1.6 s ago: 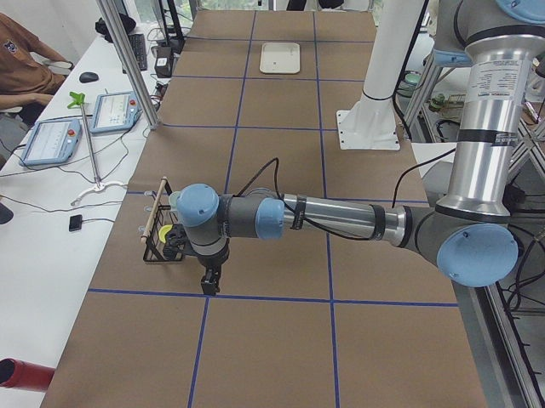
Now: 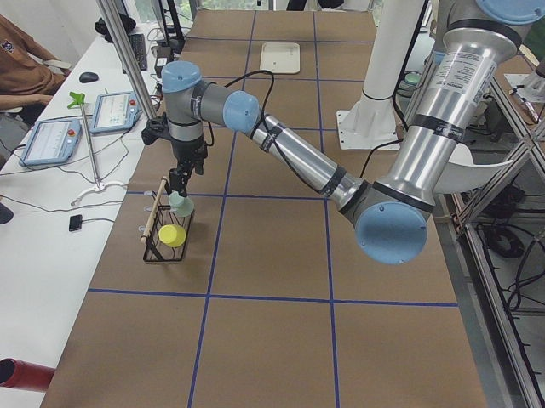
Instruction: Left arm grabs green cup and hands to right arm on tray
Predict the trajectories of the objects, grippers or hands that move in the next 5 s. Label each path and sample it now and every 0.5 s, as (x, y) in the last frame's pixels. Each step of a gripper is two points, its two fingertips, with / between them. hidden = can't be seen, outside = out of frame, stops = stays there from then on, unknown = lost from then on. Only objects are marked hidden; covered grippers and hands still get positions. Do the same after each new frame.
robot's left gripper: (184, 196)/(199, 176) (189, 177)/(196, 156) (189, 182)/(193, 162) (183, 206)/(184, 183) (188, 213)/(186, 190) (188, 210)/(185, 188) (185, 209)/(182, 187) (189, 209)/(185, 188) (189, 211)/(185, 190) (187, 211)/(183, 190) (182, 213)/(178, 191)

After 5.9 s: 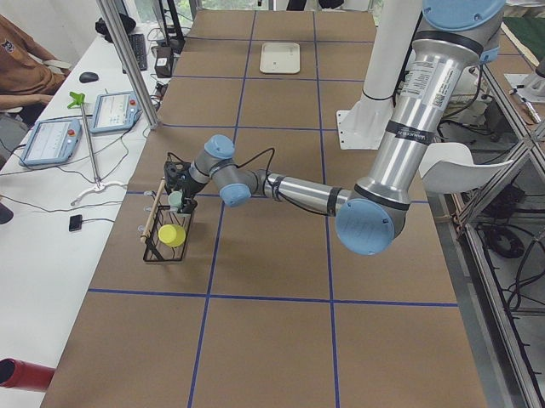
pale green cup: (181, 204) (181, 204) (181, 204) (180, 200) (180, 192) (180, 183) (180, 168) (182, 143) (195, 121) (207, 103) (214, 93)
robot's left gripper: (180, 212)/(177, 191) (180, 211)/(177, 190) (179, 210)/(177, 192) (179, 205)/(177, 190) (175, 200)/(174, 185) (172, 190)/(171, 174) (178, 174)/(177, 159) (182, 148)/(176, 133) (200, 124)/(192, 110) (211, 112)/(202, 98) (225, 94)/(214, 81)
robot's right gripper: (259, 6)/(260, 1) (259, 6)/(260, 1) (259, 6)/(260, 1) (259, 6)/(260, 1) (259, 6)/(260, 1) (259, 6)/(260, 1) (258, 5)/outside (256, 6)/(256, 1) (246, 14)/(246, 10) (235, 31)/(239, 32) (241, 44)/(244, 50)

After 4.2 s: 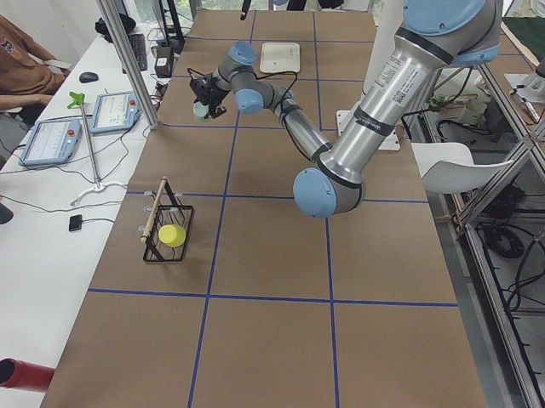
pale green cup: (202, 110) (212, 95) hidden hidden hidden (257, 38) (258, 37) (259, 36) stops
robot's left gripper: (206, 117)/(197, 104) (217, 104)/(207, 91) (236, 84)/(225, 72) (255, 71)/(242, 61) (260, 60)/(246, 51) (262, 55)/(248, 47) (264, 50)/(250, 42) stops
robot's right gripper: (241, 21)/(243, 19) (235, 38)/(239, 42) (246, 46)/(248, 54) (254, 43)/(254, 54) (260, 36)/(258, 49) (263, 34)/(260, 48) (262, 33)/(258, 48) (259, 33)/(256, 48) (262, 36)/(258, 50) stops

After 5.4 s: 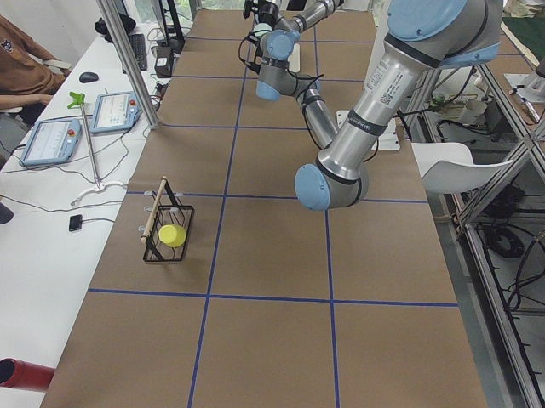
pale green cup: (261, 34) (261, 34) (261, 34) (261, 34) (260, 35) (253, 37) (245, 38) (236, 39) (237, 34) (242, 26) (254, 21)
robot's left gripper: (268, 49)/(254, 41) (268, 48)/(254, 41) (268, 49)/(254, 41) (268, 49)/(254, 42) (271, 51)/(251, 40) (271, 52)/(251, 41) (270, 53)/(250, 41) (268, 55)/(249, 41) (260, 69)/(247, 49) (244, 86)/(235, 64) (235, 101)/(227, 79)
robot's right gripper: (260, 41)/(258, 49) (260, 42)/(258, 48) (259, 43)/(258, 47) (259, 44)/(258, 45) (258, 44)/(258, 45) (257, 44)/(257, 45) (252, 44)/(252, 45) (237, 41)/(237, 41) (229, 32)/(229, 32) (234, 26)/(234, 26) (252, 12)/(252, 12)

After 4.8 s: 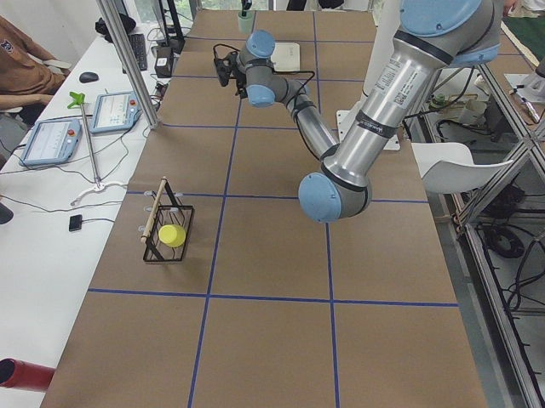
pale green cup: (245, 21) (269, 22) (279, 28) (279, 37) (280, 46) stops
robot's left gripper: (237, 94)/(229, 71) (231, 120)/(225, 98) (227, 148)/(224, 125) (226, 155)/(223, 131) (226, 158)/(223, 135) (226, 159)/(223, 136) (226, 160)/(223, 136) (221, 165)/(220, 141) (217, 207)/(224, 184) (236, 268)/(248, 242) (243, 289)/(254, 262)
robot's right gripper: (242, 16)/(242, 16) (268, 13)/(268, 12) (280, 24)/(279, 24) (276, 38)/(276, 37) (277, 42)/(277, 42) (278, 42)/(277, 42) (279, 43)/(276, 39) (279, 34)/(274, 29) (276, 24)/(272, 19) (270, 10)/(267, 4) (269, 8)/(266, 1)

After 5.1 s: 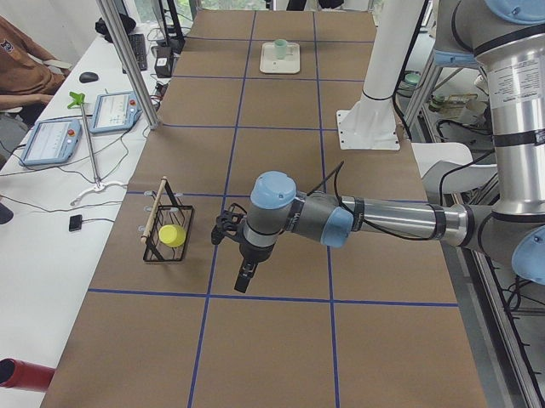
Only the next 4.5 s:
robot's left gripper: (240, 290)/(252, 263) (227, 284)/(237, 257) (235, 281)/(241, 252) (238, 285)/(243, 256) stops
robot's right gripper: (267, 8)/(265, 1) (255, 8)/(255, 1) (260, 11)/(261, 6) (266, 12)/(266, 6) (266, 10)/(266, 4) (264, 8)/(265, 2) (262, 5)/outside stops

